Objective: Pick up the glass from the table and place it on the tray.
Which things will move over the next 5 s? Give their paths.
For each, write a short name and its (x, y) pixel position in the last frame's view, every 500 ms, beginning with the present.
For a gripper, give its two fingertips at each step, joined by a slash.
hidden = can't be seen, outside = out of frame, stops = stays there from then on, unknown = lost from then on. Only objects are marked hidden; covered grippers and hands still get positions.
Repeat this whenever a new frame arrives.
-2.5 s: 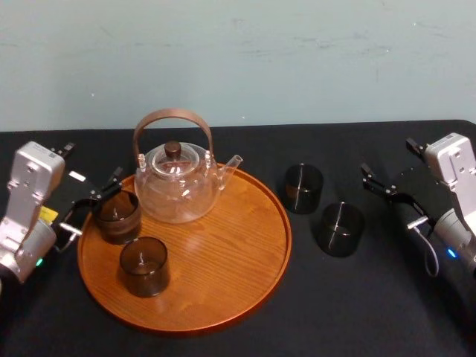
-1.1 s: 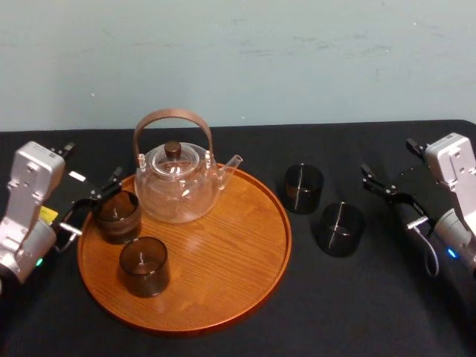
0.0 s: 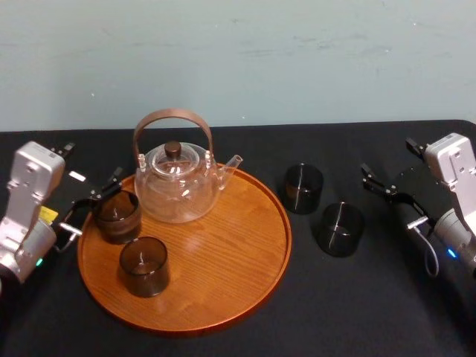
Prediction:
robot's right gripper: (366, 164)/(408, 142) (371, 164)/(414, 143) (371, 190)/(415, 166) (358, 222)/(399, 195) (351, 235)/(390, 209) (346, 236)/(384, 212) (338, 229)/(373, 206) (331, 229)/(365, 207) (327, 227)/(360, 205) (322, 226)/(355, 205) (322, 229)/(355, 208)

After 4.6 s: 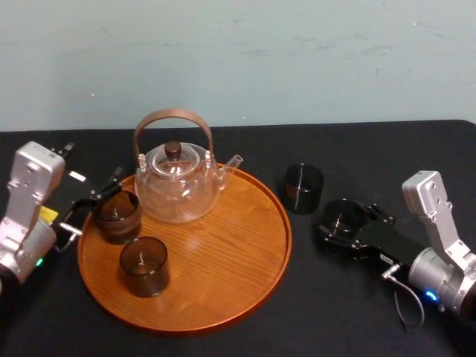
smoky glass cup: (343, 225) (343, 225) (344, 225) (344, 224) (323, 231) (286, 243) (250, 256) (234, 263) (227, 265) (223, 266) (222, 274)
robot's right gripper: (322, 226)/(355, 205) (322, 229)/(355, 209) (322, 229)/(355, 208) (324, 228)/(353, 209) (318, 223)/(347, 202) (271, 239)/(298, 209) (226, 267)/(251, 233) (211, 277)/(236, 242) (206, 276)/(231, 241) (202, 277)/(227, 243) (202, 279)/(229, 241)

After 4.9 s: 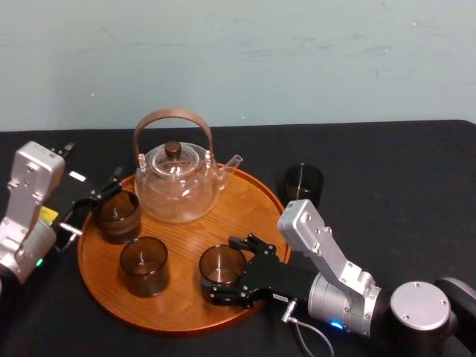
robot's right gripper: (202, 279)/(229, 241) (203, 276)/(230, 238) (213, 250)/(241, 208) (268, 222)/(301, 185) (349, 191)/(386, 166) (349, 184)/(385, 162) (325, 193)/(358, 169) (314, 192)/(346, 169) (307, 189)/(338, 166) (295, 184)/(325, 161) (288, 185)/(317, 163)

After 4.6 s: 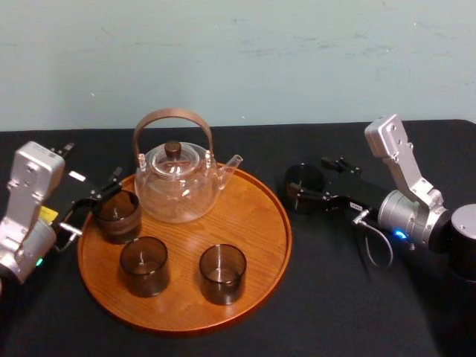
smoky glass cup: (303, 189) (303, 189) (302, 189) (302, 190) (300, 190) (300, 189) (301, 185) (302, 178) (303, 172) (286, 181) (266, 193)
robot's right gripper: (293, 184)/(322, 161) (287, 186)/(316, 164) (287, 191)/(316, 169) (288, 193)/(316, 171) (289, 191)/(315, 172) (289, 191)/(315, 172) (293, 186)/(319, 167) (296, 177)/(322, 156) (293, 174)/(320, 150) (274, 187)/(299, 161) (253, 200)/(277, 173)

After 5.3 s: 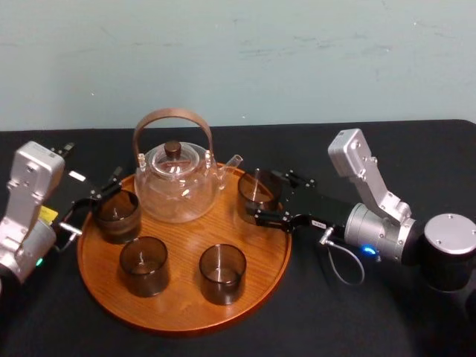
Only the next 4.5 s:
smoky glass cup: (259, 197) (251, 201) (251, 205) (251, 205) (248, 209) stops
robot's right gripper: (247, 203)/(270, 176) (241, 206)/(263, 179) (240, 210)/(262, 184) (240, 210)/(263, 183) (239, 211)/(265, 182) (243, 199)/(269, 169) (276, 168)/(307, 138) (337, 163)/(371, 137) (349, 165)/(384, 141) (347, 165)/(383, 141)

